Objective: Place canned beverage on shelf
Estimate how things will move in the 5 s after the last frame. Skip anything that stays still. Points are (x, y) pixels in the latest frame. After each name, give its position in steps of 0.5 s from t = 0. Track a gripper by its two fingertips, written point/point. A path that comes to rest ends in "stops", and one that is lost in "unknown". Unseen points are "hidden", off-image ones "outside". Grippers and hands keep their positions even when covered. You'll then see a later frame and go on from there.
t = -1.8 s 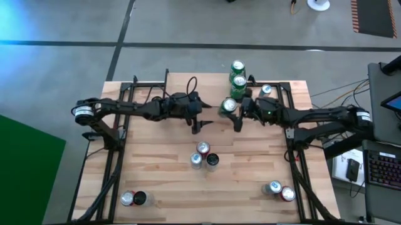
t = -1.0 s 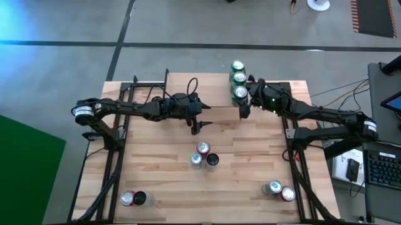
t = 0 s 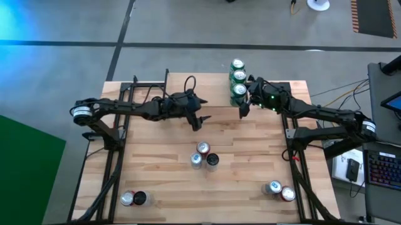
robot's left gripper: (207, 102)/(211, 115) (204, 102)/(208, 115) (201, 104)/(205, 116) stops
robot's right gripper: (231, 96)/(238, 84) (237, 95)/(244, 83) (245, 99)/(253, 88) (237, 115)/(242, 105) (233, 117)/(236, 110) (234, 112)/(234, 112) (236, 105)/(236, 105) (237, 102)/(237, 102) (245, 103)/(245, 102) (258, 97)/(266, 91) (258, 95)/(269, 88)

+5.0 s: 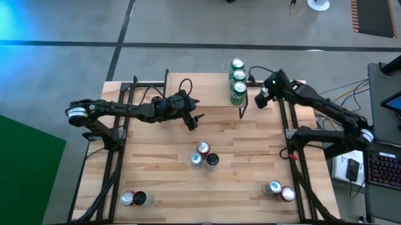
slim blue and silver can: (264, 94) (264, 94) (264, 94) (264, 94) (266, 94) (267, 99) (260, 113) (250, 126) (235, 124) (224, 105) (223, 80)
robot's right gripper: (258, 95)/(269, 88) (259, 92)/(272, 86) (259, 91)/(270, 86) (262, 90)/(269, 87) (263, 85)/(271, 82) (267, 92)/(275, 87) (260, 110)/(267, 105) (247, 122)/(253, 115) (233, 126)/(237, 117) (220, 103)/(225, 94) (220, 79)/(225, 70)

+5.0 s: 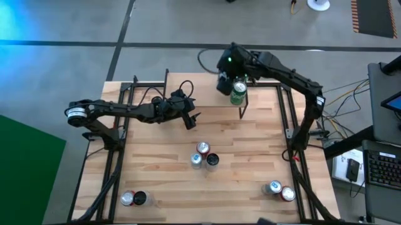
slim blue and silver can: (223, 80) (221, 71) stops
robot's left gripper: (195, 100)/(200, 112) (195, 100)/(200, 112) (195, 100)/(200, 112) (195, 100)/(200, 112) (194, 97)/(199, 110) (184, 99)/(188, 113) (181, 105)/(185, 119) (188, 101)/(193, 115) (192, 97)/(198, 110) (193, 96)/(199, 109) (198, 111)/(202, 123)
robot's right gripper: (220, 79)/(225, 70) (218, 70)/(223, 62) (218, 70)/(223, 63) (219, 70)/(223, 62) (220, 68)/(227, 57) (230, 69)/(238, 58) (236, 113)/(240, 99) (244, 135)/(248, 123) (260, 166)/(270, 158) (268, 188)/(279, 179) (273, 191)/(284, 181)

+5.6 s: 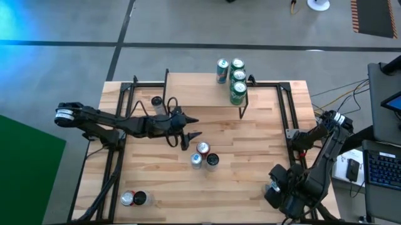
slim blue and silver can: (272, 187) (272, 187) (272, 187) (272, 187) (265, 180) (253, 168) (241, 156) (234, 154) (230, 155) (230, 154) (231, 149)
robot's left gripper: (199, 121)/(202, 132) (199, 121)/(202, 132) (199, 121)/(202, 132) (199, 122)/(202, 133) (199, 122)/(202, 133) (213, 131)/(213, 143) (230, 142)/(229, 154) (234, 150)/(231, 162) (234, 151)/(231, 163) (234, 151)/(232, 162) (234, 146)/(233, 157)
robot's right gripper: (272, 190)/(282, 179) (270, 193)/(281, 182) (272, 192)/(281, 181) (272, 191)/(279, 182) (266, 185)/(272, 176) (254, 166)/(259, 157) (244, 155)/(248, 145) (238, 157)/(241, 146) (234, 158)/(236, 147) (233, 157)/(234, 145) (236, 148)/(242, 132)

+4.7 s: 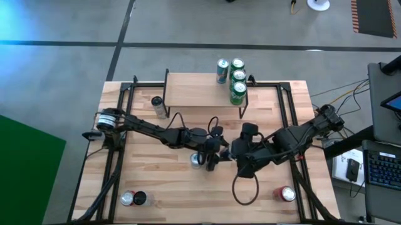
slim blue and silver can: (229, 153) (232, 147) (230, 145) (227, 145) (228, 142) (230, 138) (233, 115) (224, 87) (219, 82) stops
robot's left gripper: (234, 150)/(232, 160) (235, 144)/(234, 155) (235, 142)/(234, 153) (234, 142)/(233, 153) (234, 142)/(233, 153) (232, 137)/(232, 152) (212, 120)/(215, 134) (203, 116)/(207, 130) stops
robot's right gripper: (232, 155)/(233, 141) (242, 149)/(251, 132) (237, 157)/(241, 139) (225, 154)/(228, 136) (223, 150)/(225, 139) (226, 143)/(229, 131) (229, 118)/(234, 106) (220, 80)/(226, 72) (213, 80)/(218, 72) stops

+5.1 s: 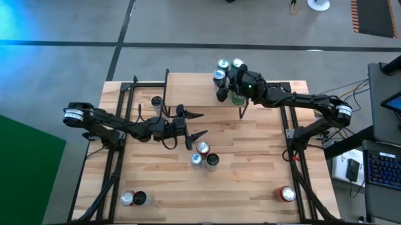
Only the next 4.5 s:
robot's left gripper: (204, 115)/(208, 130) (204, 115)/(208, 130) (207, 103)/(212, 114) (213, 94)/(216, 98) (215, 91)/(216, 91) (216, 88)/(216, 89) (219, 94)/(219, 95) (205, 120)/(205, 121) (195, 139)/(196, 142) (192, 151)/(194, 163)
robot's right gripper: (214, 78)/(221, 70) (216, 76)/(224, 67) (229, 93)/(233, 84) (241, 110)/(243, 107) (240, 115)/(240, 115) (238, 115)/(238, 115) (239, 111)/(239, 111) (234, 138)/(234, 138) (231, 142)/(231, 142) (232, 145)/(232, 145)

